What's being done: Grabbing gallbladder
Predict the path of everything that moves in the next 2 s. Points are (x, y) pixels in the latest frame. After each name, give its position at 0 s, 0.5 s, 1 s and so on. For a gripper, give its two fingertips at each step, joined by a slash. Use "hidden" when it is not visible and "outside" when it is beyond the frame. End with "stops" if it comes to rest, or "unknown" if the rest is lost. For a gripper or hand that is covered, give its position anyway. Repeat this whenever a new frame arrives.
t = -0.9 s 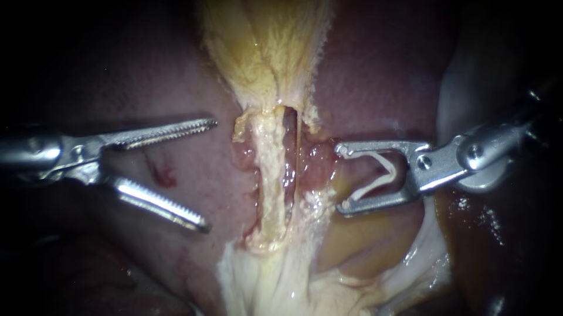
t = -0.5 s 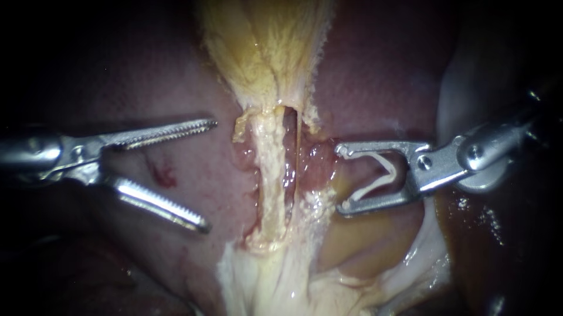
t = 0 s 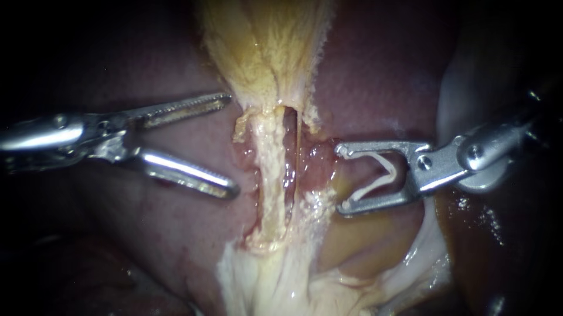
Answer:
left gripper: (230, 97)/(238, 192) (249, 97)/(263, 155) (235, 95)/(245, 137) (221, 93)/(226, 119) (207, 90)/(208, 101)

